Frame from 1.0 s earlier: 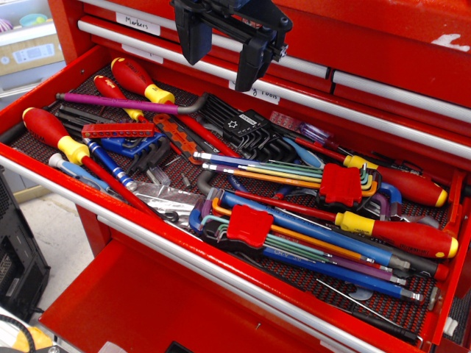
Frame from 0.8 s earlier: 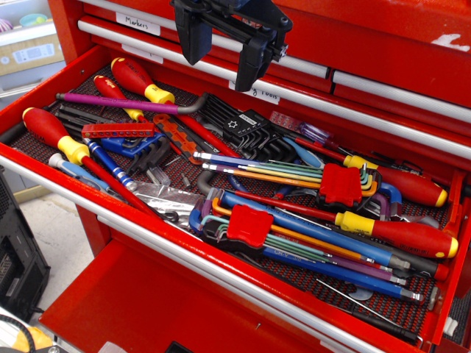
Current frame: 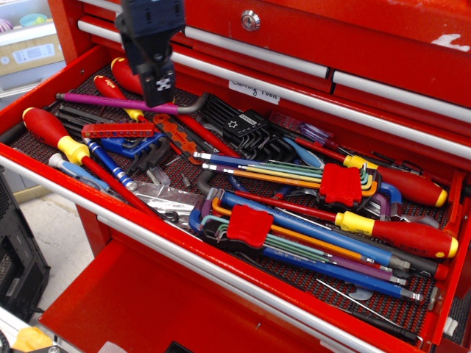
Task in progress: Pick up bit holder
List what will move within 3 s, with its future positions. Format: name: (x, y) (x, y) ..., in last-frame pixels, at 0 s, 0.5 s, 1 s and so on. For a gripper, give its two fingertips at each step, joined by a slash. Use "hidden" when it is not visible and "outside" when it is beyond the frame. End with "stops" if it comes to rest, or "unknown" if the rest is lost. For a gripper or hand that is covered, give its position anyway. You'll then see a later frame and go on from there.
purple hex key: (134, 104) (134, 104) (134, 104) (134, 104) (134, 104) (133, 107) (130, 115)
black gripper: (138, 74)/(158, 107) (132, 85)/(143, 118) (126, 96)/(133, 129) (128, 106)/(134, 139) (129, 116)/(134, 141) (130, 124)/(133, 141) (131, 126)/(134, 143)

